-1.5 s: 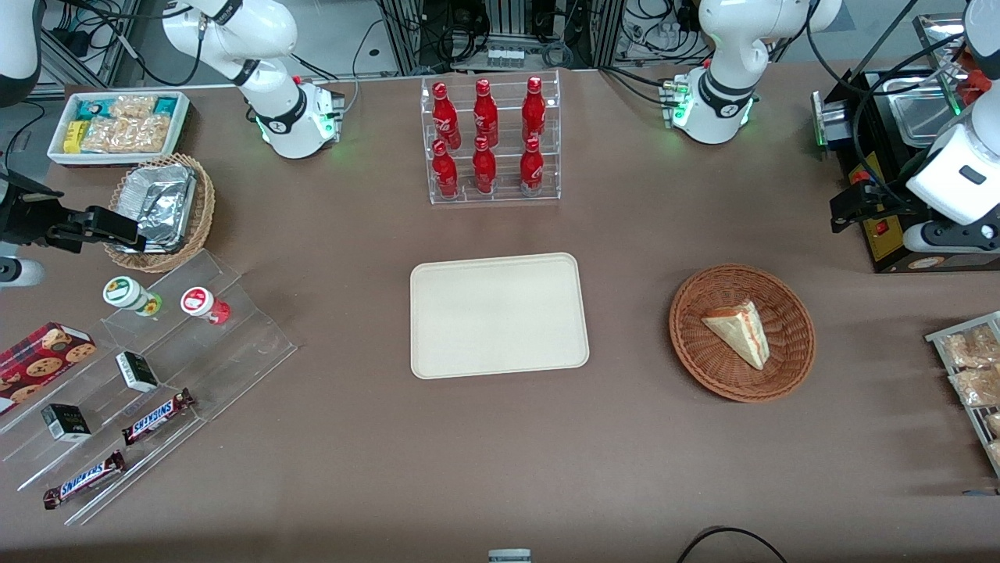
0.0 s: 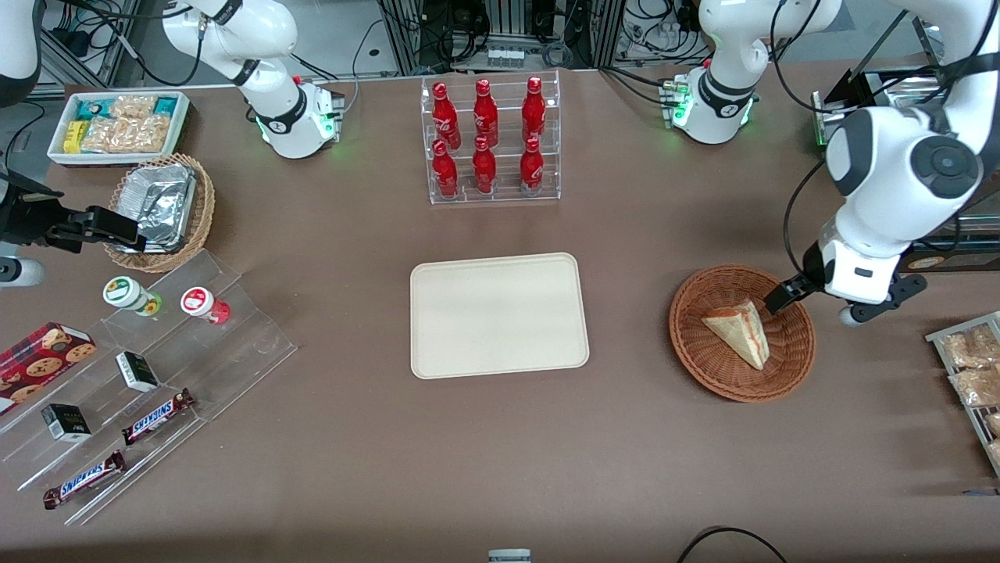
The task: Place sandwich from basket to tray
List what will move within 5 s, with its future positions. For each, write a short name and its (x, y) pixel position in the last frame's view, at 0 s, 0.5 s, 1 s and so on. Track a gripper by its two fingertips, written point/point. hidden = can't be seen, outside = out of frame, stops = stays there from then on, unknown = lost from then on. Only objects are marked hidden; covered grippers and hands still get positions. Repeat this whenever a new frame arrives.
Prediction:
triangular sandwich: (741, 332) (741, 332) (741, 332) (744, 332) (747, 333) (744, 332) (701, 323) (597, 314) (527, 307) (501, 304) (500, 308)
gripper: (772, 310)/(812, 287) (743, 321)/(776, 296) (733, 324)/(765, 300) (726, 326)/(756, 303) (729, 325)/(748, 309) (753, 317)/(761, 311) (694, 300)/(701, 297) (583, 280)/(591, 278) (522, 278)/(530, 277) (494, 278)/(500, 278) (498, 290)/(504, 289)

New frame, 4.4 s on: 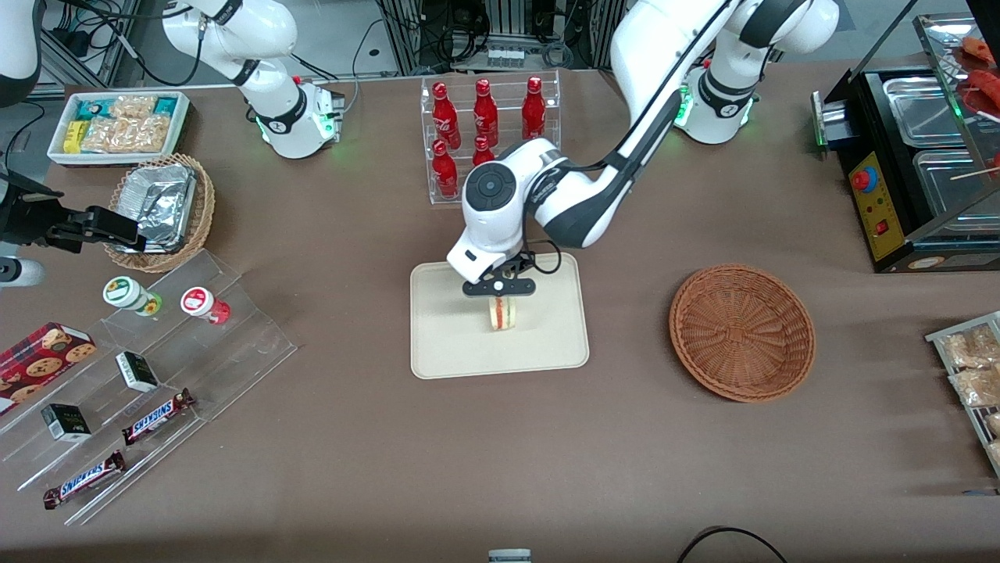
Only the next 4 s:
gripper: (498, 277)/(505, 276) (496, 288)/(503, 288) (497, 291)/(505, 291) (481, 295)/(517, 293) (555, 290)/(607, 278) (689, 262)/(750, 257) (793, 229)/(856, 229) (812, 219)/(875, 219) (826, 226)/(890, 225)

